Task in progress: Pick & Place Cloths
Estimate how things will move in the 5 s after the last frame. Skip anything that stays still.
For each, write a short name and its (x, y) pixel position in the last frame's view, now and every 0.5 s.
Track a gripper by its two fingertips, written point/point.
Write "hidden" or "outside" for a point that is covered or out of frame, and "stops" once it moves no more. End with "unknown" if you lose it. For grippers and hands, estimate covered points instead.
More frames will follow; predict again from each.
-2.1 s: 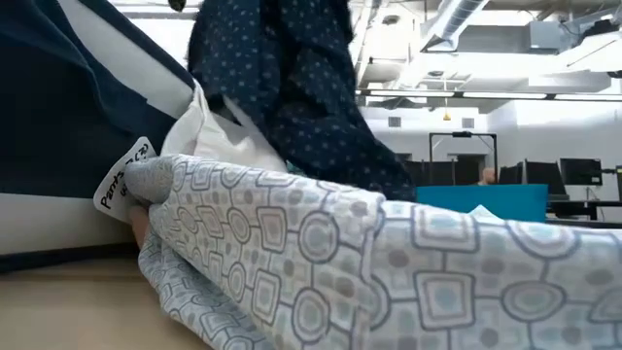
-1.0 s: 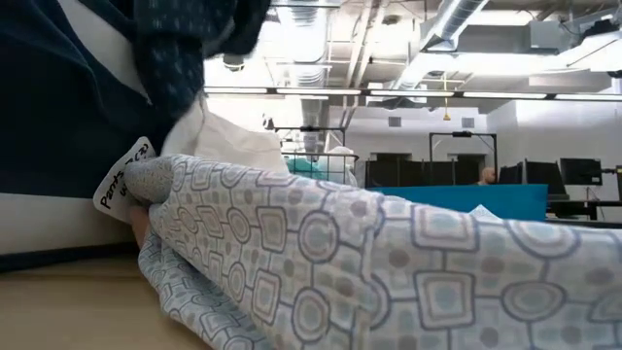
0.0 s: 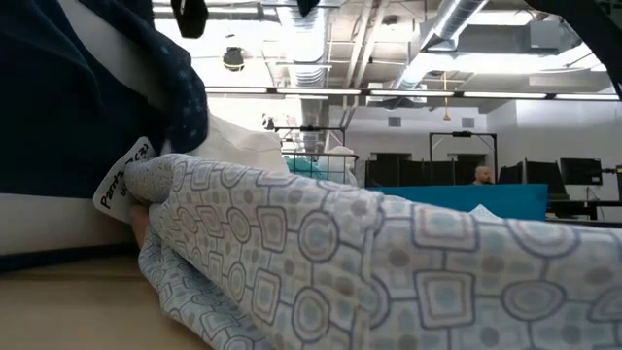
robot's left gripper: outside outside outside outside outside (71, 13)/(61, 0) outside outside outside outside outside
robot's right gripper: outside outside outside outside outside outside outside outside outside (235, 107)/(260, 131) (156, 25)/(176, 49)

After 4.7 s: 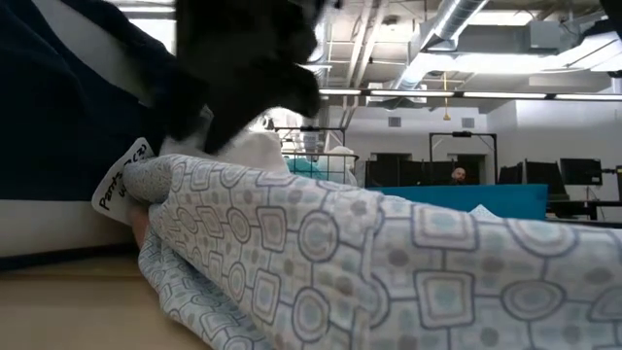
navy dotted garment: (126, 51) (136, 27) hidden hidden hidden hidden hidden hidden hidden hidden hidden
white cloth: (220, 160) (220, 160) (220, 160) (220, 160) (220, 160) (220, 160) (221, 162) (226, 171) (262, 129) (262, 67) (263, 98)
robot's left gripper: outside outside outside outside outside (275, 92)/(260, 66) (270, 154)/(253, 136) (260, 162)/(260, 161) (264, 86)/(264, 86) (265, 2)/(265, 2) (280, 82)/(280, 82)
robot's right gripper: (171, 132)/(201, 150) outside outside outside outside outside outside outside outside outside outside

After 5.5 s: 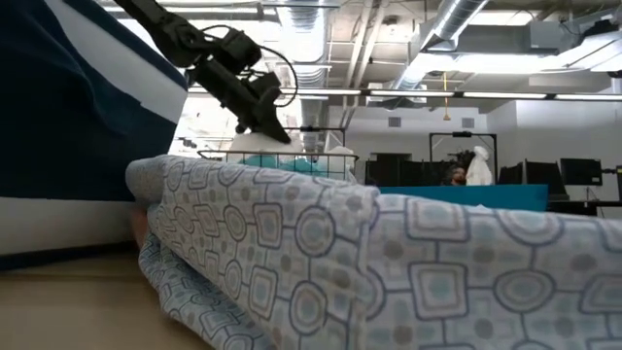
white cloth: (266, 154) (265, 155) (264, 156) (263, 159) (266, 167) (268, 176) (268, 175) stops
robot's left gripper: (287, 142)/(287, 142) (276, 124)/(276, 124) (278, 157)/(278, 157) (288, 155)/(288, 155) (295, 176)/(295, 176) (293, 197)/(293, 197) (298, 187)/(307, 182) (295, 127)/(314, 109) (316, 45)/(327, 25) (324, 151)/(334, 142) (318, 205)/(324, 205)

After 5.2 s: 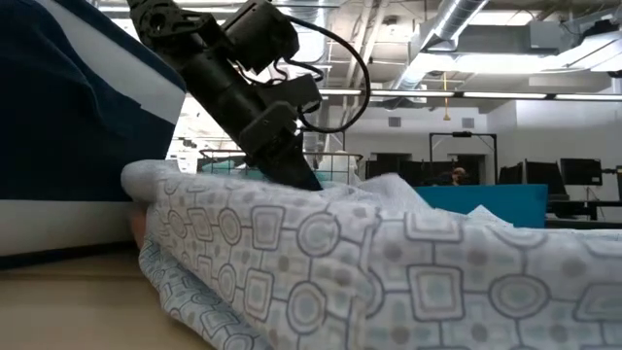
light blue patterned cloth: (363, 264) (359, 211) (267, 113) (165, 63) hidden hidden (186, 28) (165, 19) hidden hidden hidden
robot's left gripper: (320, 205)/(321, 205) (327, 63)/(327, 63) outside outside outside outside outside outside outside outside outside

